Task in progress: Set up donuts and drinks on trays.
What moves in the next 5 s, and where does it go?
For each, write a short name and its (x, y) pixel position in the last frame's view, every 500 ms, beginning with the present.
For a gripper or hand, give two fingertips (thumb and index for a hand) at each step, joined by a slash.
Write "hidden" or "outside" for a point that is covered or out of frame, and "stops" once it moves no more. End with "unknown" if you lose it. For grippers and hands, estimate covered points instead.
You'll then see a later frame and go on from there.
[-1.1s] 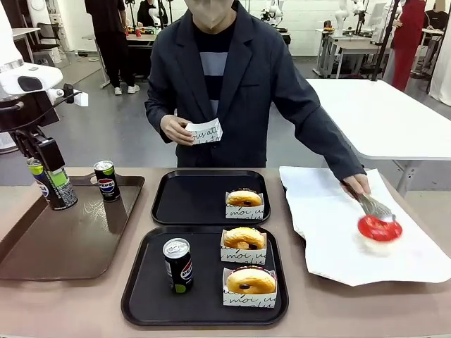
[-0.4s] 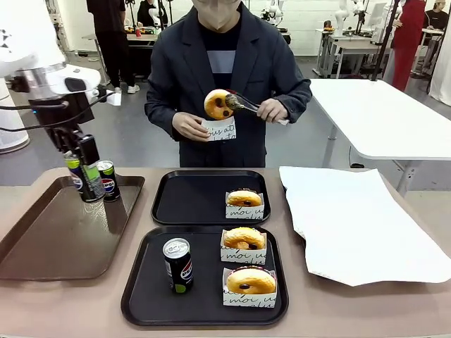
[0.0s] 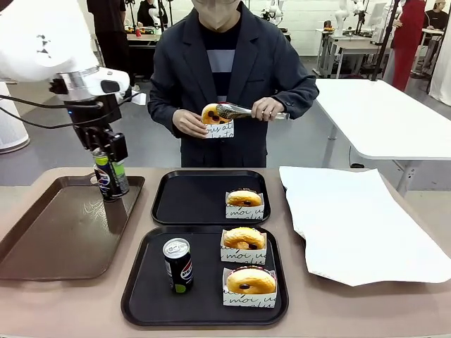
black and green Pepsi can: (110, 173) (142, 175) (130, 178) (128, 182) (144, 183) (171, 186) (182, 189) stops
red glazed donut: (217, 118) (227, 141) (241, 176) stops
printed paper donut holder: (216, 127) (229, 149) (242, 183) stops
metal serving tongs: (251, 112) (275, 99) (300, 97) (284, 95) (269, 95) (264, 98) (265, 100) (270, 103) (276, 105) (279, 107) (278, 109)
hand on the left: (203, 118)/(207, 127) (213, 139)/(217, 148) (228, 171)/(231, 183) outside outside outside outside outside outside outside outside
hand on the right: (254, 106)/(252, 117) (275, 107)/(271, 114) (292, 105)/(290, 111) (276, 106)/(272, 111) (262, 107)/(257, 112) (255, 110)/(251, 114) (256, 112)/(252, 117) (262, 116)/(257, 120) (267, 119)/(262, 123) stops
robot's left gripper: (117, 173)/(103, 167) (150, 175)/(135, 171) (141, 179)/(126, 174) (118, 182)/(104, 175) (155, 184)/(141, 178) (182, 189)/(168, 184) (194, 190)/(174, 183) (189, 181)/(165, 171) (180, 184)/(156, 173) (179, 184)/(155, 173) (161, 172)/(135, 163)

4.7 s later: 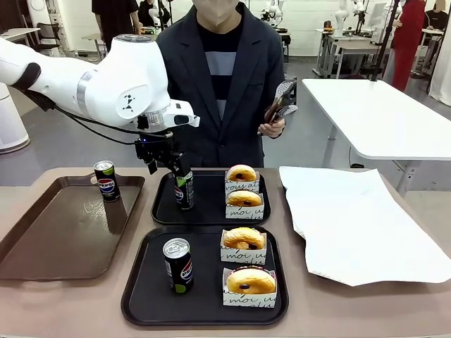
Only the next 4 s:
robot's left gripper: (179, 184)/(155, 173) (125, 158)/(96, 152) (65, 149)/(32, 148) (67, 149)/(33, 148) (53, 147)/(21, 158) outside outside outside outside

